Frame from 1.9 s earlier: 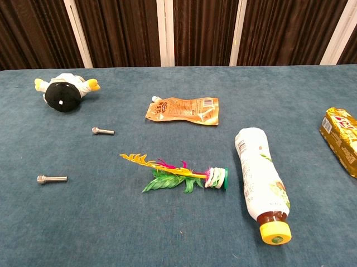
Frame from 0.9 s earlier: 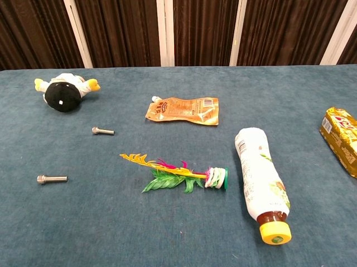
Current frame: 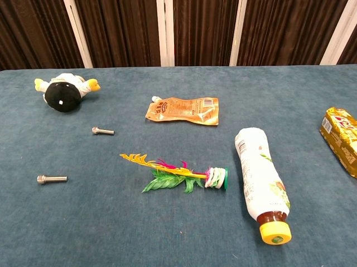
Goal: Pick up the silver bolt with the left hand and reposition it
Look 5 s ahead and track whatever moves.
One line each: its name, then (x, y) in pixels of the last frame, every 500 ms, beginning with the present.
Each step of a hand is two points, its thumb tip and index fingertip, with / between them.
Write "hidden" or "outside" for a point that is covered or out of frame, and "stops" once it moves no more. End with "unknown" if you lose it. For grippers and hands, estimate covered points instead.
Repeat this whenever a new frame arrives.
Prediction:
silver bolt: (52, 179) (52, 179) (52, 179) (52, 179) (52, 179) (52, 179) (52, 179) (52, 179) (51, 177) (50, 165) (48, 160)
left robot hand: outside (3, 167)/(28, 138) (31, 175)/(48, 153) (43, 178)/(56, 161) (52, 181)/(61, 166) (59, 184)/(66, 172) (62, 184)/(66, 176) (65, 182)/(69, 177) (65, 180)/(67, 174) (55, 164)/(56, 157) (47, 157)/(48, 150)

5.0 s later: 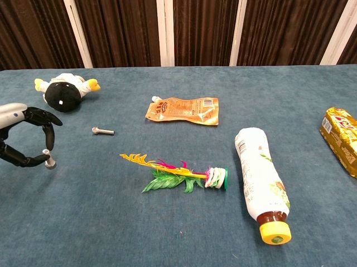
silver bolt: (49, 160) (28, 167) (12, 172) (12, 177) (9, 179) stops
left robot hand: (49, 157)/(50, 149) (26, 164)/(27, 157) (9, 169)/(10, 162) (9, 171)/(12, 165) (0, 173)/(19, 158) (19, 123)/(33, 107) (68, 111)/(78, 98) (99, 110)/(105, 100) (103, 125)/(107, 117) (107, 133)/(112, 124) (108, 138)/(112, 130)

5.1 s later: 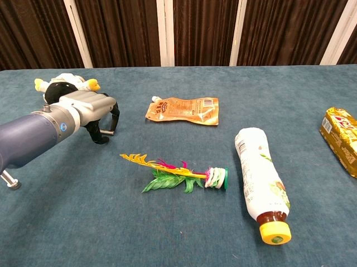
silver bolt: (103, 131) (102, 132) (102, 134) (108, 131) (119, 125) (128, 126) (131, 133) (130, 140) stops
left robot hand: (108, 139)/(112, 131) (108, 140)/(111, 133) (109, 140)/(111, 135) (115, 135)/(116, 129) (124, 125)/(124, 119) (131, 123)/(131, 117) (133, 129)/(133, 123) (130, 133)/(132, 129) (131, 127)/(139, 120) (100, 95)/(114, 76) (28, 48)/(42, 16)

